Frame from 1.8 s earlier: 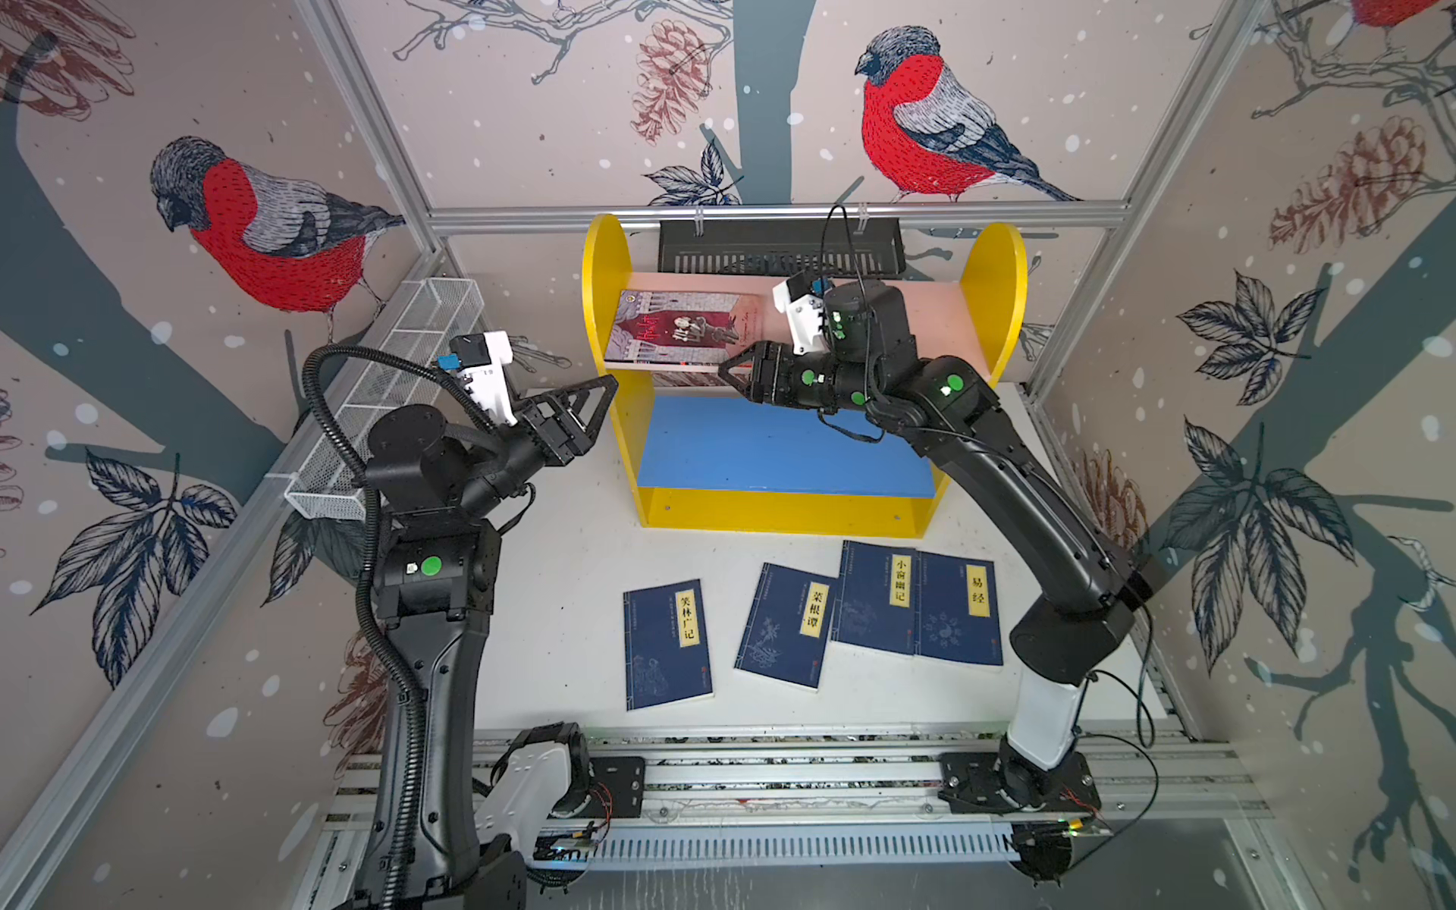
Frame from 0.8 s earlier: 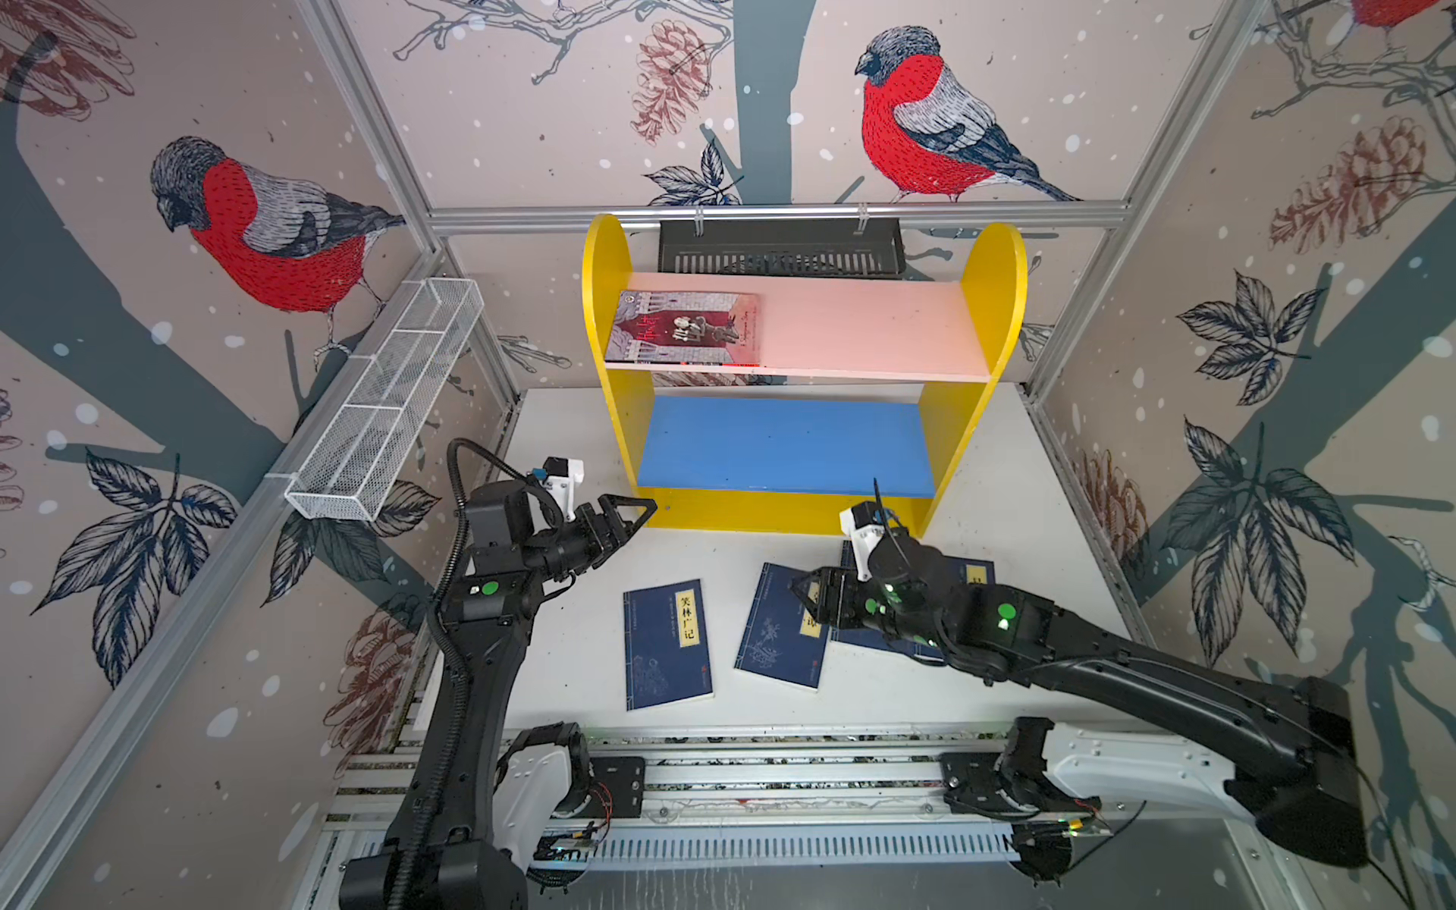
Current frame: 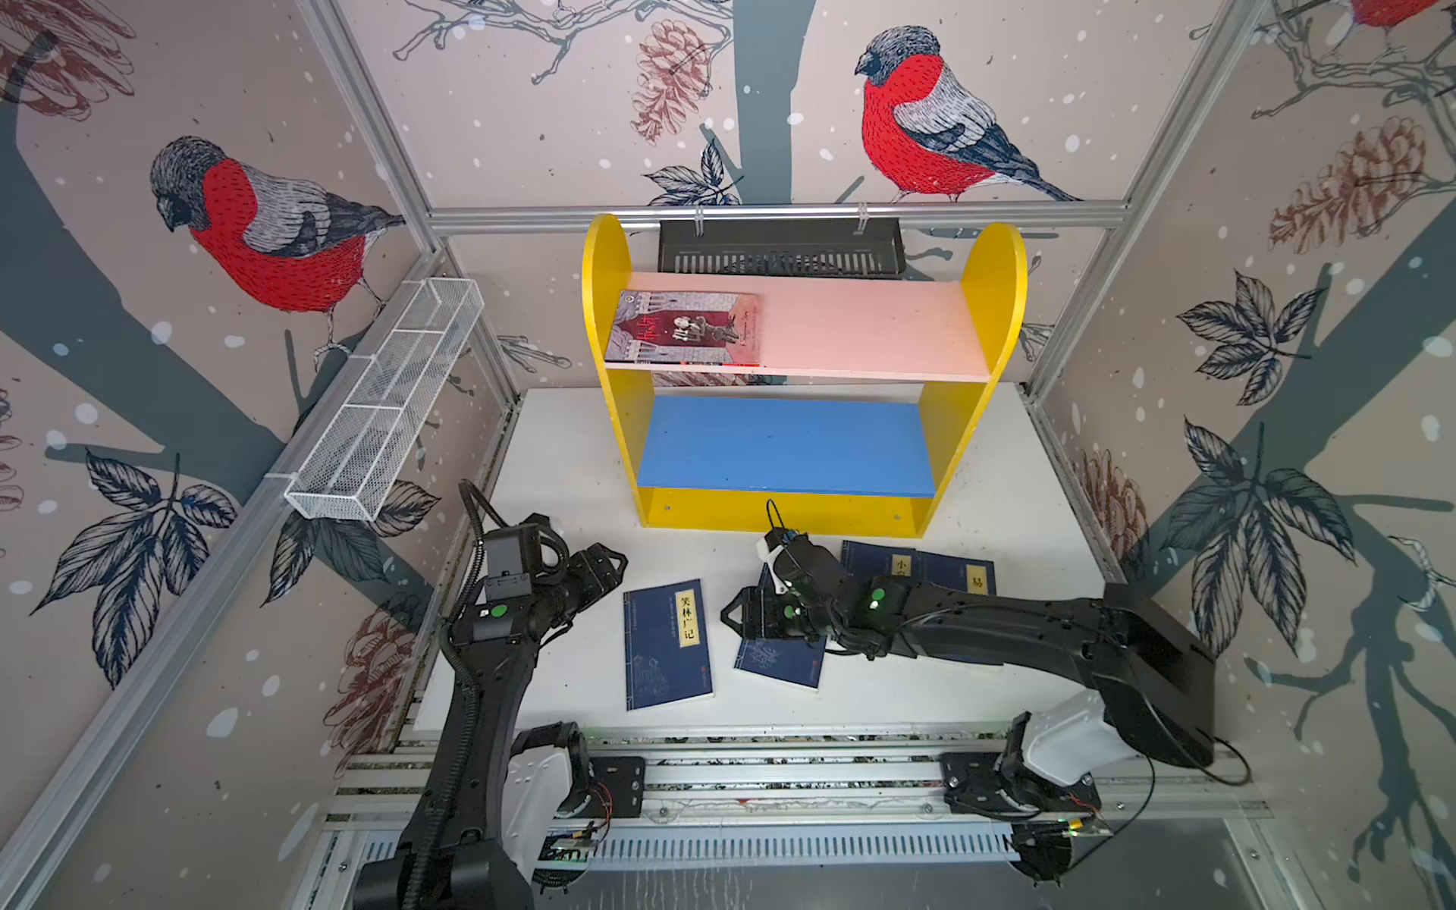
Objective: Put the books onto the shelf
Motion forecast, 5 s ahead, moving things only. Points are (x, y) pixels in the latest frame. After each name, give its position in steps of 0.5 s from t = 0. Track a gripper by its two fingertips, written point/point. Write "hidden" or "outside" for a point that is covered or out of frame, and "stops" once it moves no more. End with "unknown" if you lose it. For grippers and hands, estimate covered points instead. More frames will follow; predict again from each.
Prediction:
robot's left gripper: (592, 584)/(625, 559) (606, 584)/(633, 560) (695, 576)/(721, 570) (725, 587)/(753, 591) (727, 599)/(755, 602) (732, 617)/(757, 617) (738, 620)/(760, 620) (743, 619)/(762, 617) (729, 602)/(752, 603) stops
robot's right gripper: (723, 616)/(756, 617) (740, 612)/(773, 614) (818, 621)/(852, 634) (818, 630)/(851, 645) (804, 636)/(836, 649) (795, 639)/(826, 652) (788, 636)/(812, 649) (802, 639)/(811, 645) (800, 636)/(822, 649) (785, 633)/(807, 647) (786, 635)/(800, 644)

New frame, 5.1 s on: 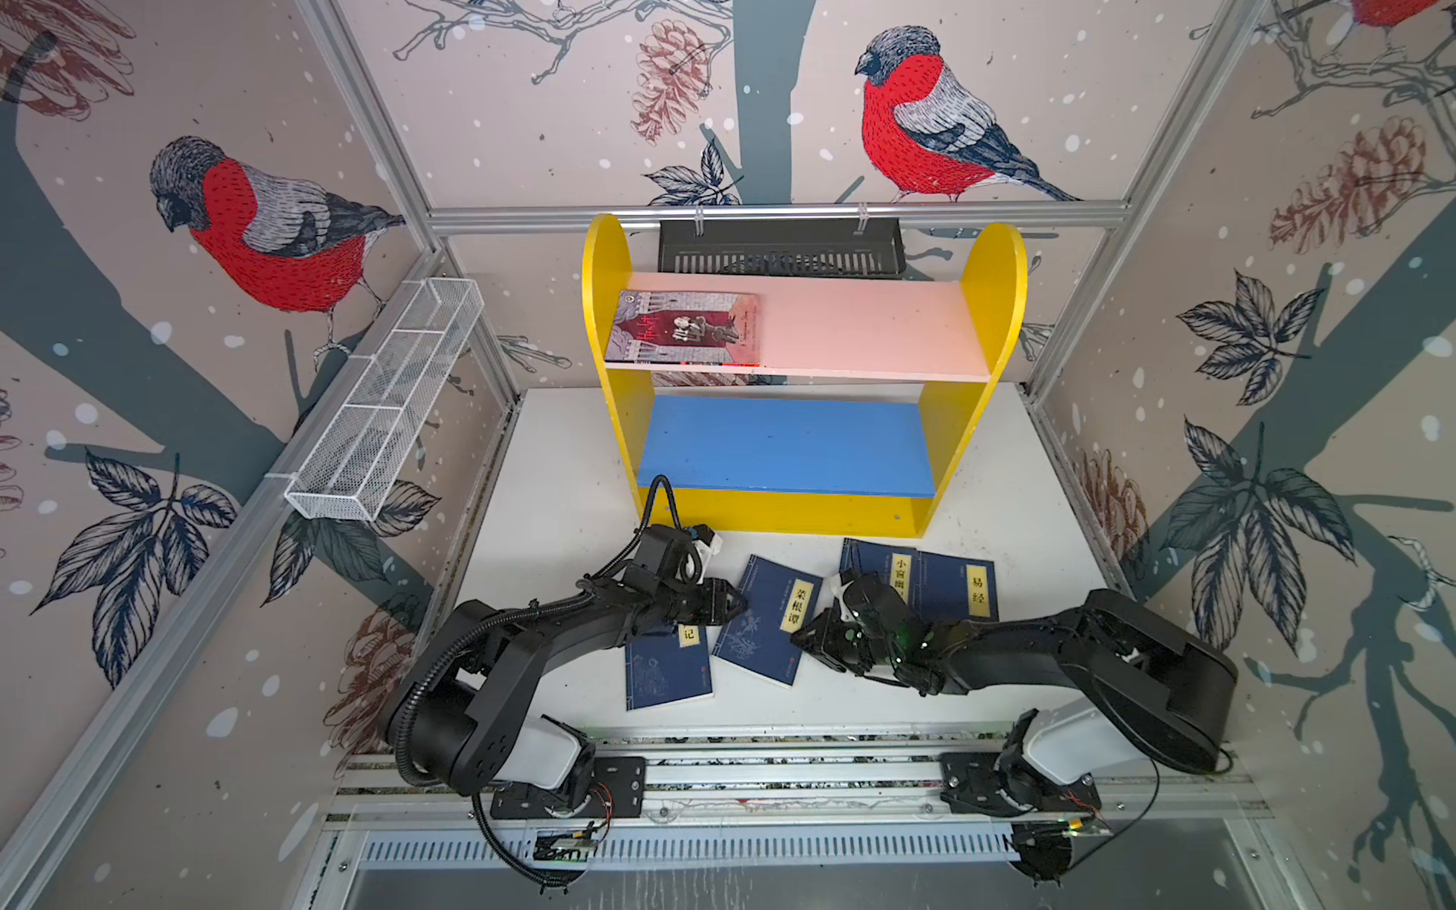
blue book with three-character label: (769, 619) (767, 617) (769, 614) (773, 612) (775, 605) (773, 602) (770, 594) (767, 582) (771, 539) (733, 491) (720, 487)
robot's left gripper: (732, 606)/(749, 606) (731, 607)/(747, 604) (719, 611)/(743, 608) (729, 614)/(754, 610) (731, 614)/(758, 610) (742, 627)/(761, 618) (751, 614)/(754, 613) (748, 603)/(751, 602) (751, 564)/(753, 565) (719, 519)/(721, 517) (708, 509)/(709, 507)
robot's right gripper: (792, 639)/(800, 644) (796, 636)/(797, 637) (797, 631)/(799, 632) (799, 625)/(800, 626) (803, 617)/(804, 618) (802, 613)/(803, 614) (798, 615)/(803, 619) (819, 598)/(837, 613) (848, 572)/(862, 588) (792, 582)/(807, 591) (742, 558)/(757, 567)

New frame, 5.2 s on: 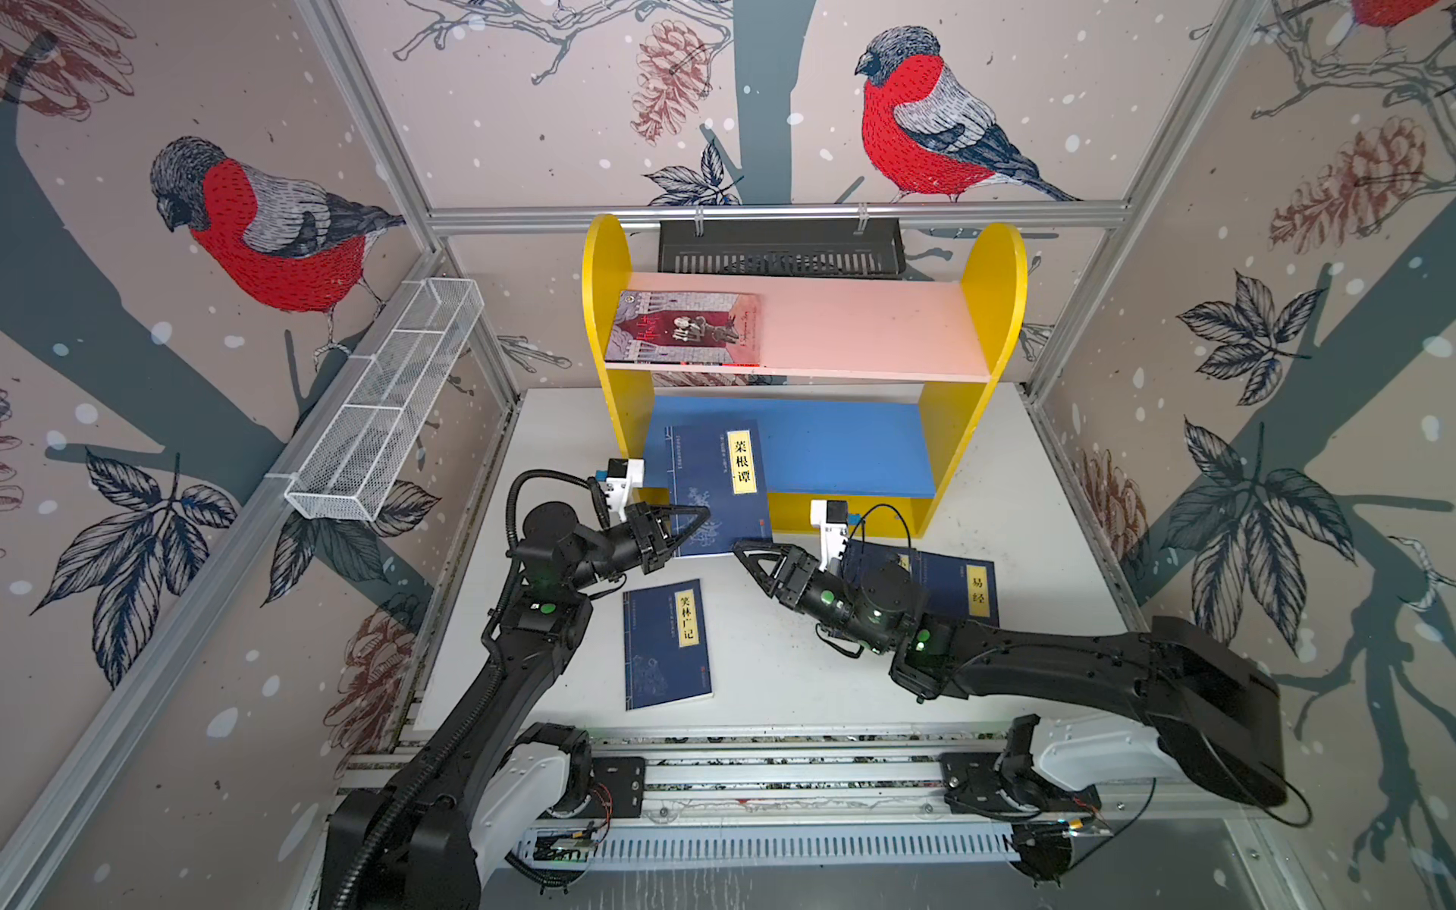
blue book with three-character label: (719, 487) (718, 491) (728, 506) (750, 547) (751, 588) (744, 590) (739, 567) (726, 535) (721, 535) (715, 531) (722, 517)
robot's left gripper: (707, 514)/(708, 512) (704, 524)/(704, 522) (694, 535)/(702, 522) (695, 546)/(699, 538) (701, 559)/(702, 554) (711, 561)/(711, 561) (700, 531)/(700, 531) (684, 513)/(684, 512) (677, 513)/(677, 511) (670, 512)/(670, 511) (657, 512)/(661, 503)
robot's right gripper: (736, 545)/(749, 555) (729, 526)/(730, 529) (744, 527)/(745, 528) (792, 576)/(793, 575) (791, 609)/(791, 607) (786, 605)/(786, 602) (808, 587)/(813, 580) (771, 586)/(777, 582) (756, 568)/(758, 566) (740, 563)/(740, 563) (744, 552)/(745, 553)

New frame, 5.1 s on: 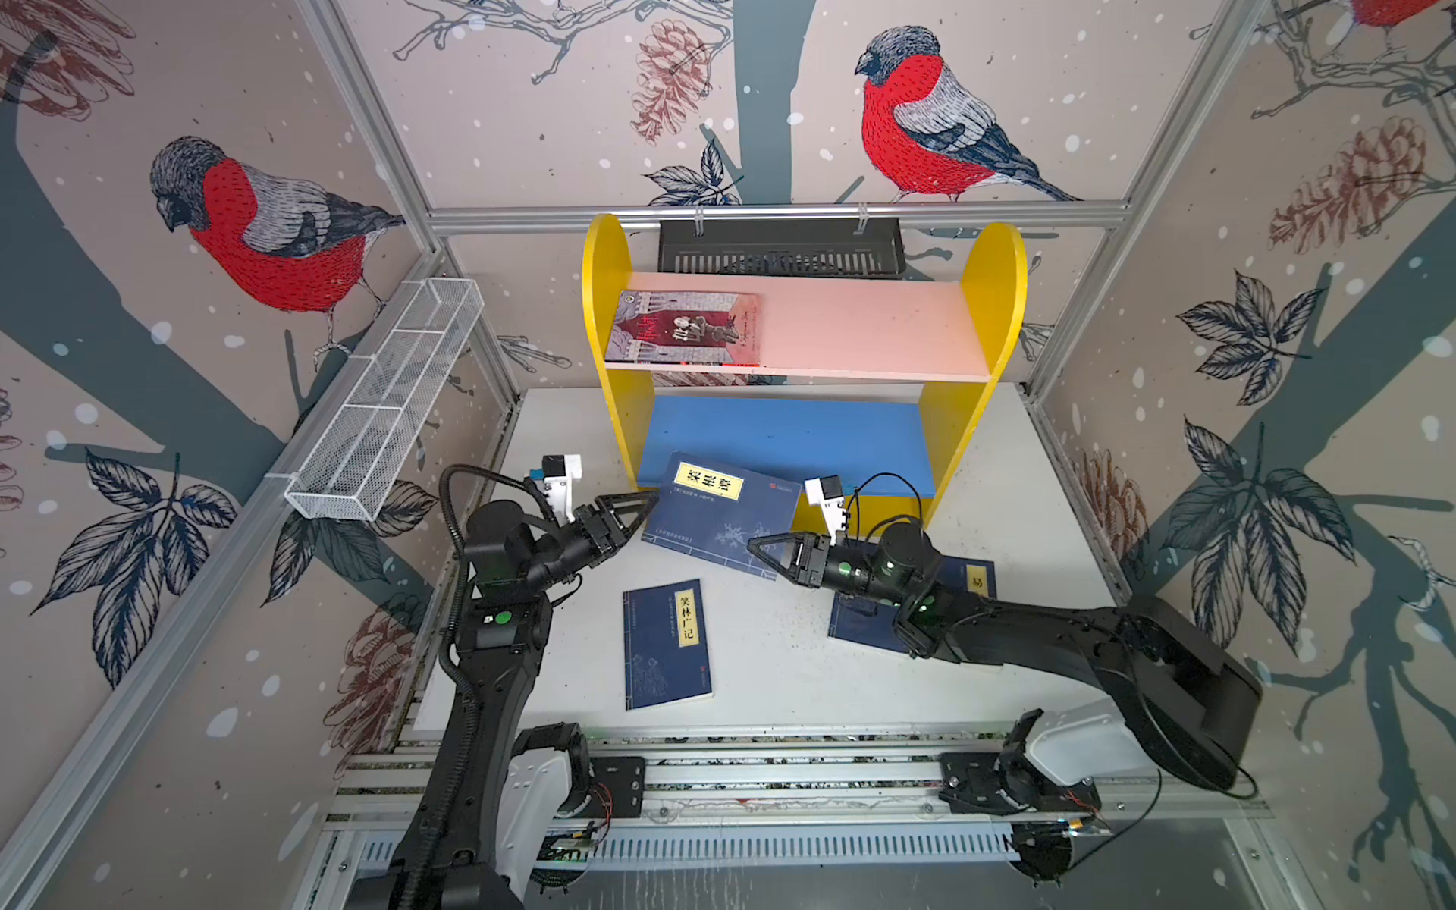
blue book with three-character label: (723, 514) (735, 482) (718, 457) (712, 449) (711, 449) (712, 450) (712, 450) (712, 450) (704, 450) stops
robot's left gripper: (645, 506)/(655, 495) (614, 492)/(640, 483) (624, 494)/(647, 486) stops
robot's right gripper: (749, 544)/(750, 545) (759, 506)/(760, 507) (737, 478)/(738, 480) (731, 461)/(733, 464) (729, 461)/(736, 469) (734, 454)/(751, 468) (750, 450)/(773, 463) (750, 443)/(771, 454) (738, 440)/(758, 450) stops

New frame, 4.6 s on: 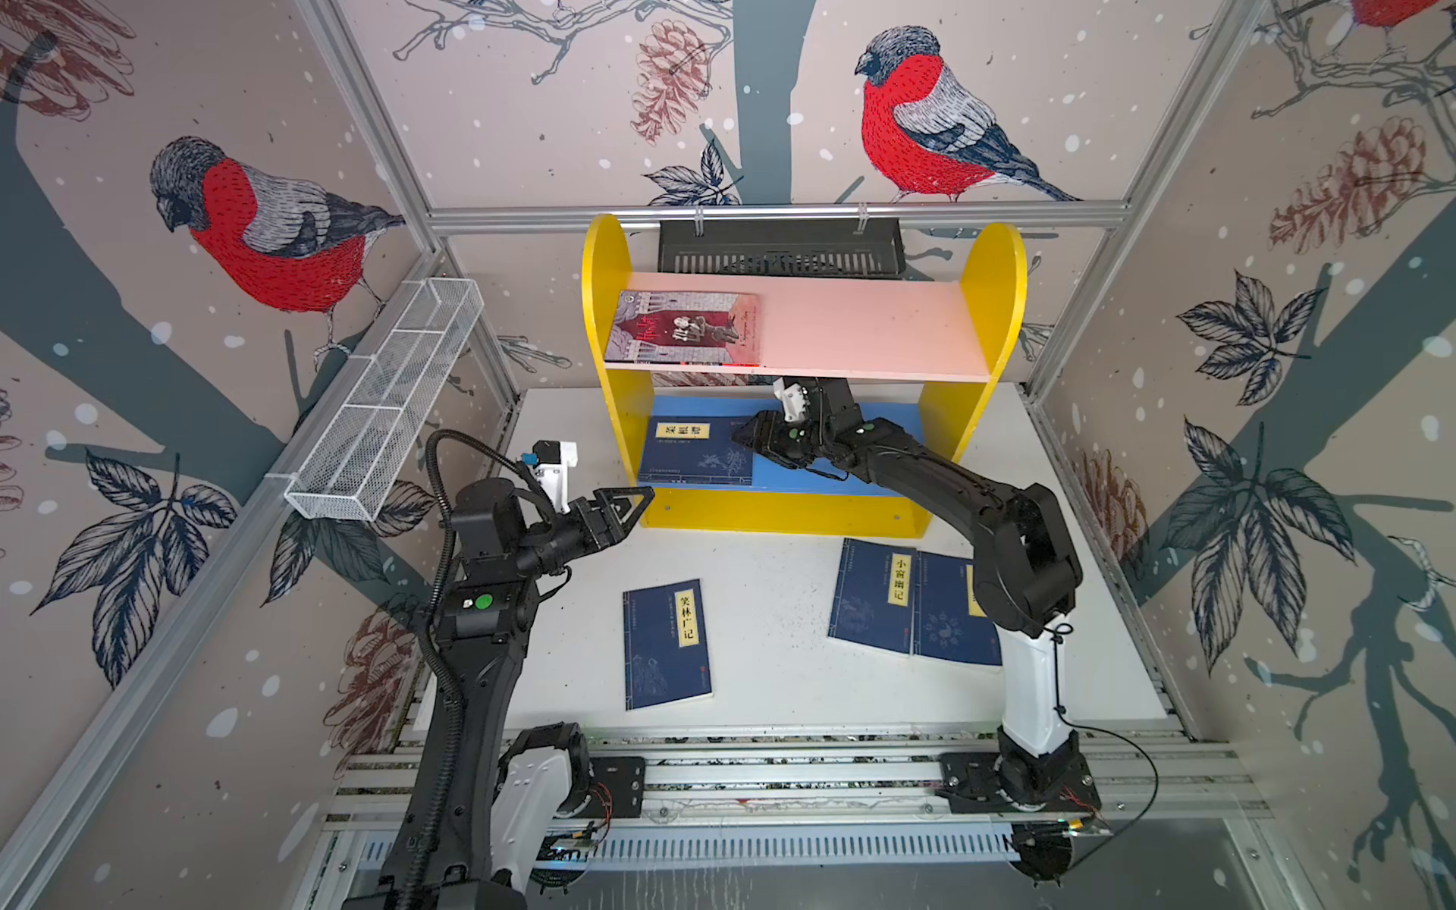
robot's left gripper: (630, 500)/(651, 491) (630, 501)/(651, 492) (626, 503)/(649, 493) (597, 539)/(627, 517) (599, 563)/(623, 537) (572, 529)/(604, 506) (575, 558)/(608, 534) (586, 573)/(616, 548) (577, 546)/(609, 524) (583, 564)/(614, 539) (589, 568)/(617, 542)
robot's right gripper: (732, 438)/(753, 449) (729, 439)/(749, 450) (738, 444)/(761, 455) (765, 495)/(792, 504) (786, 599)/(817, 599) (793, 627)/(823, 629) (751, 626)/(782, 627) (707, 635)/(738, 634) (698, 635)/(726, 633) (690, 629)/(712, 628) (694, 629)/(703, 628)

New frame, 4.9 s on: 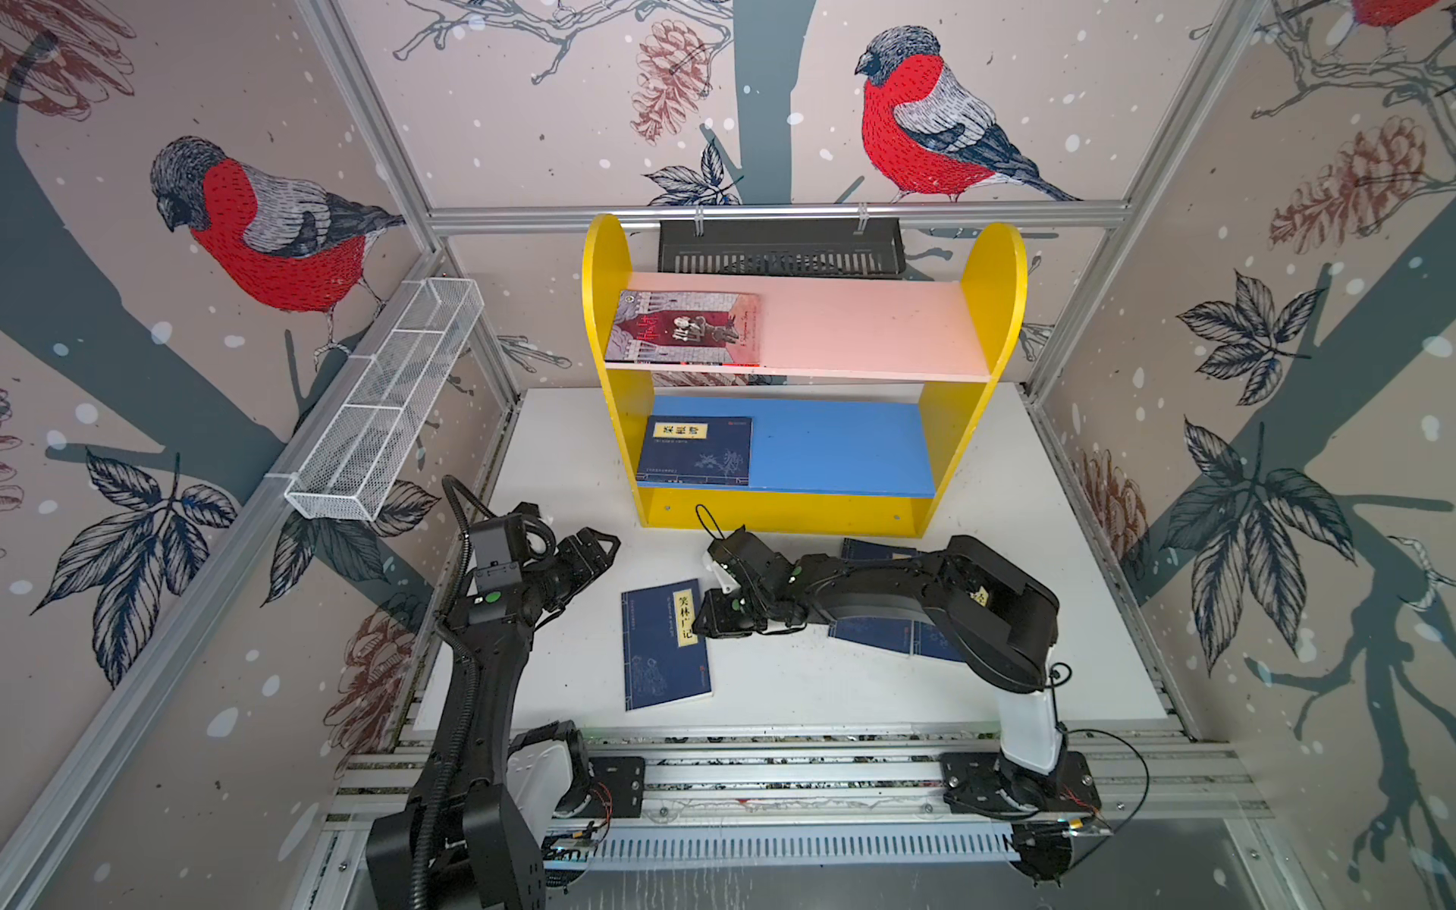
blue book with four-character label: (664, 644) (662, 644) (662, 644) (662, 644) (662, 644) (662, 642) (669, 635) (707, 623) stops
robot's left gripper: (588, 567)/(617, 541) (588, 570)/(617, 544) (593, 577)/(620, 550) (596, 578)/(621, 551) (596, 580)/(621, 552) (597, 580)/(622, 552) (602, 584)/(625, 555) (628, 594)/(651, 567) (652, 612)/(677, 591) (670, 610)/(696, 591) (670, 610)/(696, 590)
robot's right gripper: (693, 630)/(704, 629) (707, 629)/(708, 629) (696, 616)/(713, 616) (689, 617)/(705, 617) (684, 616)/(694, 616) (687, 615)/(691, 616) (698, 608)/(698, 608) (733, 592)/(746, 594) (738, 608)/(758, 611) (731, 613)/(751, 618) (735, 617)/(748, 621)

